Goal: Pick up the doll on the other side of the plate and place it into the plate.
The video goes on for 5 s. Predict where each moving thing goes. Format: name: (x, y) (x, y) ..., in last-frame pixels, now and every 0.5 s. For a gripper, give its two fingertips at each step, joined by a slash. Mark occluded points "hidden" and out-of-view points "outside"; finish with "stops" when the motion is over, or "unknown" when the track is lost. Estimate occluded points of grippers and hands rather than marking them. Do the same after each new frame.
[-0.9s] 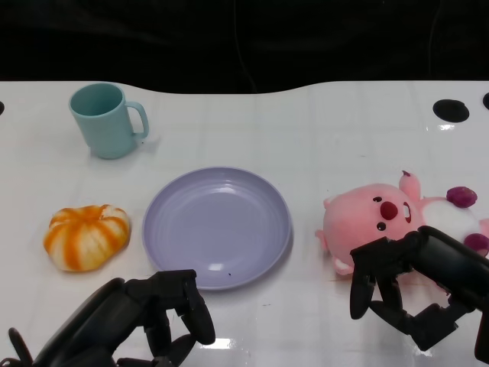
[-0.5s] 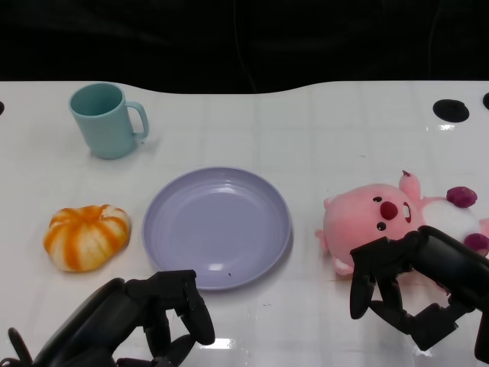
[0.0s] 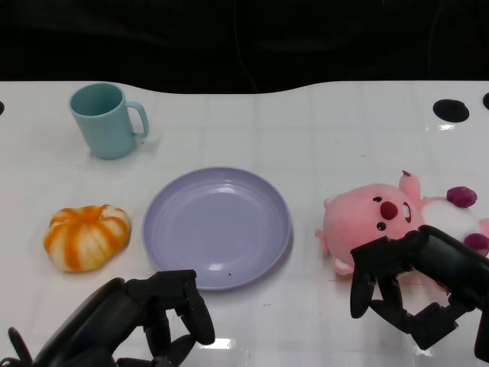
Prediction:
pink plush doll: (405, 229) (405, 229) (405, 229) (405, 229) (404, 229) (403, 228) (396, 219) (386, 218) (380, 212) (351, 194) (298, 199)
left gripper: (192, 337)/(209, 342) (192, 337)/(209, 342) (193, 339)/(210, 344) (194, 340)/(211, 346) (197, 342)/(214, 347) (202, 343)/(219, 348) (205, 344)/(222, 350) (204, 345)/(222, 350) (202, 345)/(220, 350) (201, 346)/(219, 352) (205, 346)/(223, 352)
right gripper: (371, 303)/(356, 317) (363, 296)/(345, 302) (377, 279)/(354, 241) (392, 262)/(362, 180) (390, 242)/(363, 165) (377, 219)/(357, 181) (363, 207)/(344, 171) (352, 214)/(332, 181) (343, 226)/(333, 182) (318, 209)/(309, 162) (267, 216)/(251, 167)

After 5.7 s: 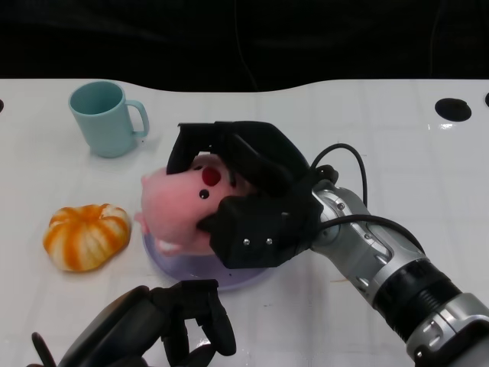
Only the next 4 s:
pink plush doll: (222, 206) (212, 219) (223, 199) stops
left gripper: (212, 346)/(229, 353) (211, 346)/(229, 354) (212, 345)/(230, 351) (216, 342)/(234, 349) (217, 341)/(235, 349) (211, 337)/(228, 345) (202, 343)/(219, 350) (197, 343)/(214, 349) (193, 342)/(210, 347)
right gripper: (197, 225)/(169, 174) (198, 229)/(157, 150) (226, 225)/(179, 129) (286, 249)/(238, 148) (342, 284)/(293, 184) (372, 305)/(338, 288) (384, 298)/(368, 305) (384, 300)/(372, 312) (381, 304)/(370, 315)

